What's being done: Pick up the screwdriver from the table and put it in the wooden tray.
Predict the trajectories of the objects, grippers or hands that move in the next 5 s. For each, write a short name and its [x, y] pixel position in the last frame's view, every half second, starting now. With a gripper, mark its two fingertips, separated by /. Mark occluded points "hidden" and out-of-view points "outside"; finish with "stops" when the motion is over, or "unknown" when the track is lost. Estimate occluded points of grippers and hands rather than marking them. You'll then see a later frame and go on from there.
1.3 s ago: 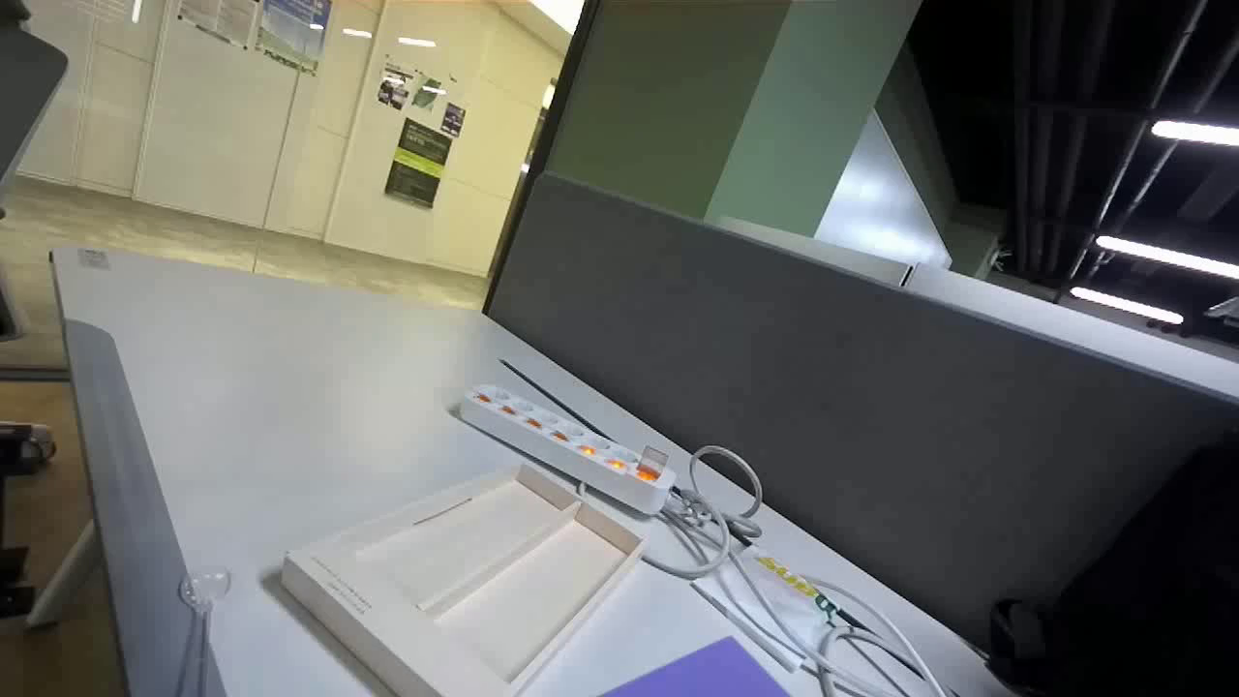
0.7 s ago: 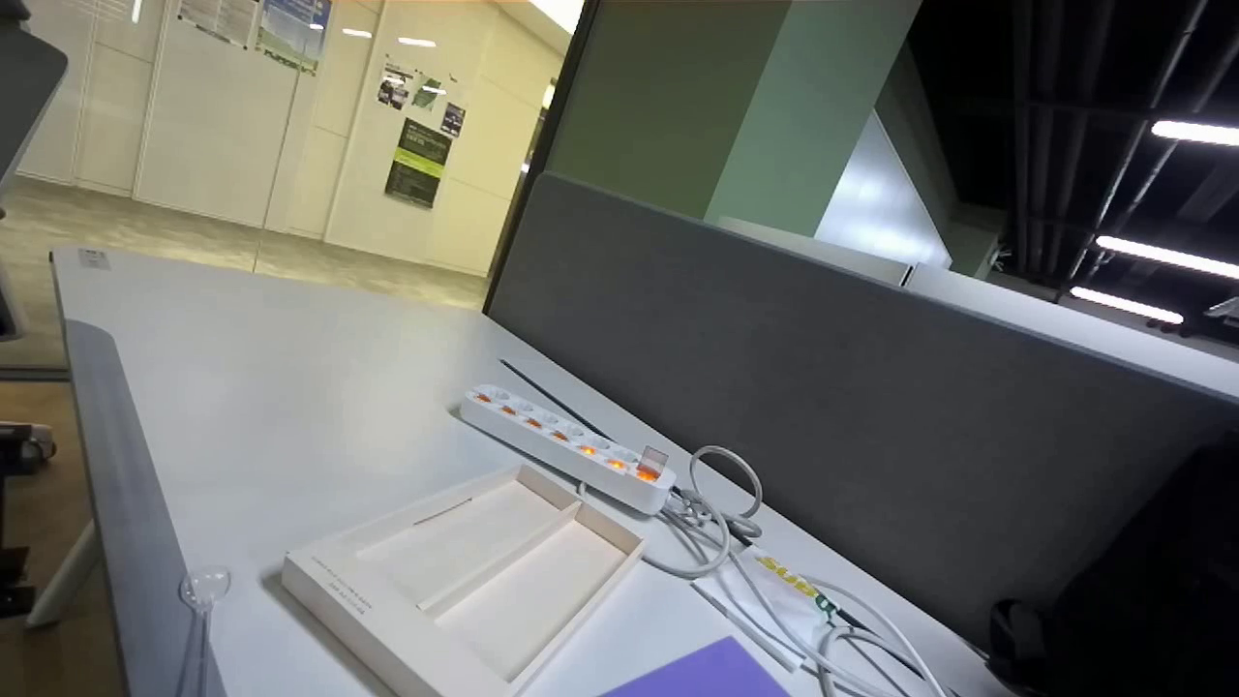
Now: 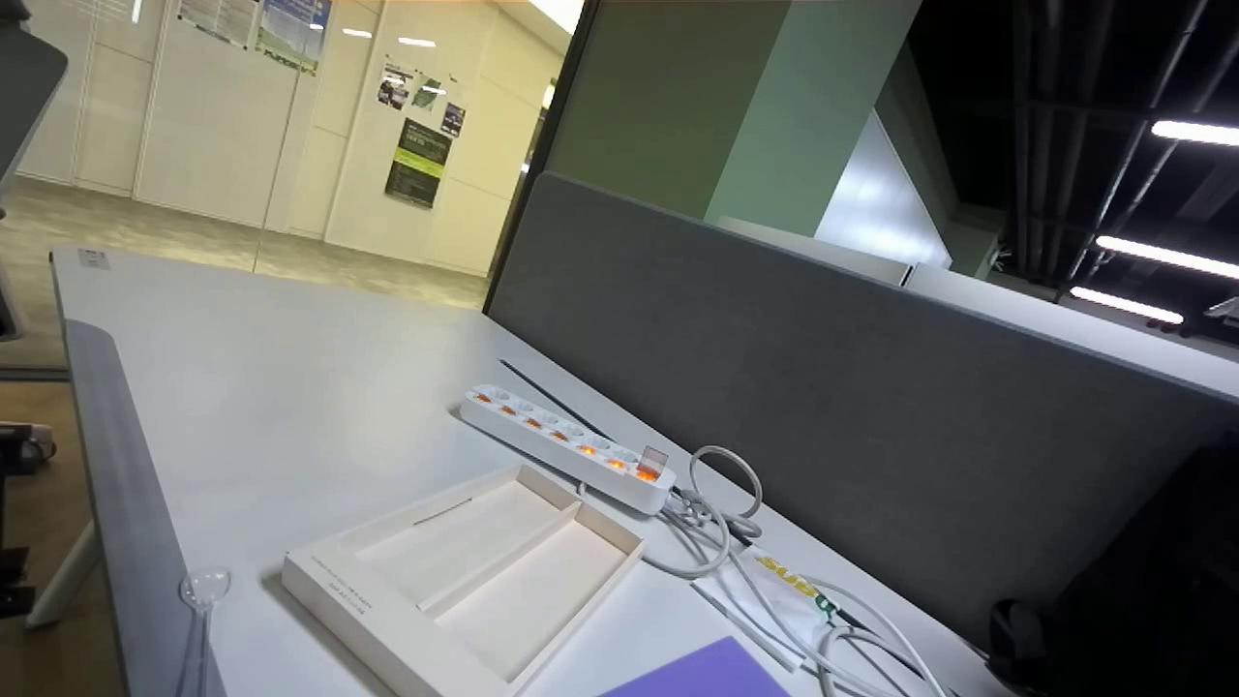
gripper: outside/[1062, 11] [995, 295]/[806, 235] [865, 364]/[716, 277] [909, 395]/[758, 327] [890, 542]/[748, 477] [827, 660]/[692, 587] [810, 666]/[679, 592] outside/[646, 630] outside/[676, 685] outside outside

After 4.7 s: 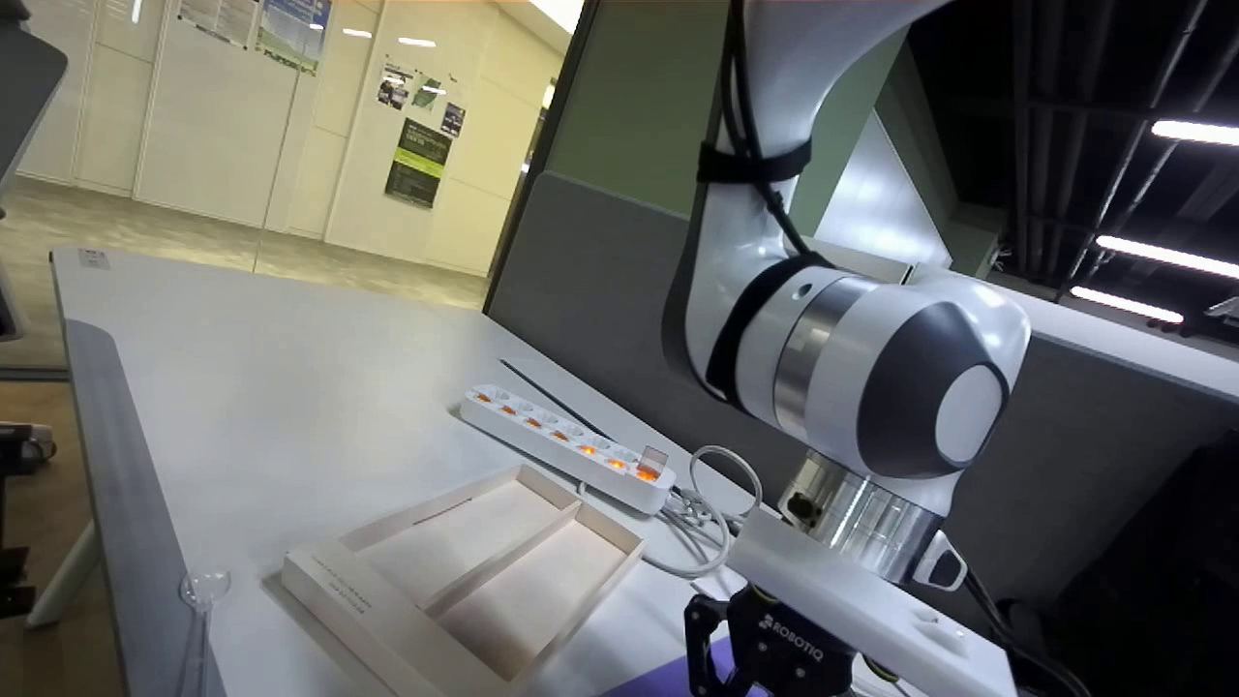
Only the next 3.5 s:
clear-handled screwdriver: hidden [687, 668] [620, 638] [548, 606] [483, 585] [459, 631] [467, 624] [472, 631]
gripper: outside [697, 693]/[677, 680] [577, 585]/[559, 573] [487, 570]/[470, 557] [501, 592]/[484, 577] [485, 634]/[470, 617] [500, 660]/[454, 602] [599, 614]/[521, 526]

